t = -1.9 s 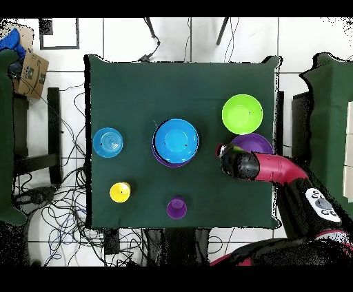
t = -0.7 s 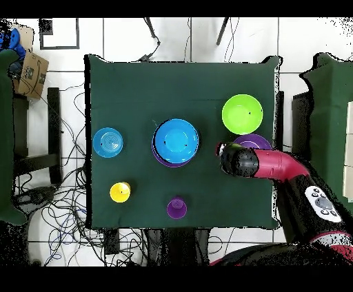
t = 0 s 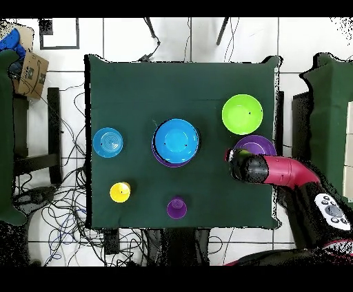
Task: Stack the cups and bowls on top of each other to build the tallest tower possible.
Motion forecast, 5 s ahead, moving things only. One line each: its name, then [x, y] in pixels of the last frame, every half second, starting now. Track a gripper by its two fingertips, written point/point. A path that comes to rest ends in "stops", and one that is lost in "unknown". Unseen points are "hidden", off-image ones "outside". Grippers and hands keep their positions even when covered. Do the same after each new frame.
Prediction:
purple bowl: [255, 155] [254, 156] [255, 156] [257, 155] [262, 154] [263, 159] [260, 156] [249, 147] [241, 125] [229, 104] [215, 101]
gripper: [232, 151]/[241, 154] [228, 158]/[237, 159] [228, 157]/[238, 159] [236, 155]/[239, 155] [238, 152]/[241, 153] [245, 151]/[245, 151] [244, 149]/[244, 149] [231, 139]/[231, 139] [220, 115]/[220, 115] [207, 93]/[207, 93] [192, 88]/[192, 88]

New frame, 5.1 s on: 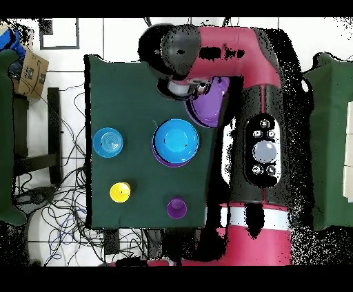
purple bowl: [212, 101] [192, 115] [188, 127] [189, 131] [185, 134] [179, 136] [178, 135] [180, 136] [178, 137] [176, 139] [174, 140]
gripper: [187, 90]/[187, 90] [171, 101]/[171, 101] [167, 114]/[167, 114] [171, 118]/[171, 118] [167, 123]/[167, 123] [159, 126]/[159, 126] [160, 124]/[160, 124] [163, 128]/[163, 128] [162, 126]/[162, 126] [159, 127]/[159, 127] [158, 127]/[158, 127]

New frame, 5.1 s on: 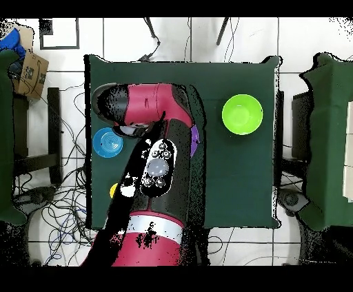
gripper: [158, 127]/[158, 127] [158, 128]/[158, 128] [157, 127]/[157, 127] [157, 126]/[157, 126] [158, 125]/[158, 125] [160, 125]/[160, 125] [160, 128]/[162, 129] [156, 129]/[166, 134] [154, 130]/[164, 136] [152, 128]/[161, 133] [149, 120]/[160, 126]

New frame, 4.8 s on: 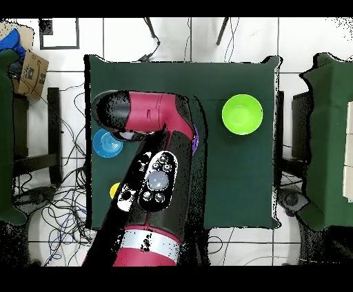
gripper: [150, 124]/[160, 130] [149, 117]/[160, 123] [153, 97]/[164, 104] [169, 68]/[180, 76] [179, 54]/[190, 62] [183, 52]/[193, 59] [175, 63]/[185, 70] [170, 51]/[181, 59] [163, 42]/[174, 50] [135, 54]/[146, 62] [102, 77]/[113, 85]

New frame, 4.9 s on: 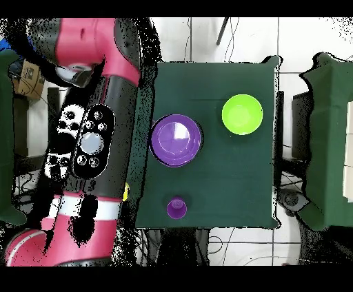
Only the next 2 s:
gripper: [105, 74]/[117, 81] [102, 85]/[113, 94] [126, 90]/[136, 100] [142, 100]/[151, 111] [145, 102]/[155, 112]

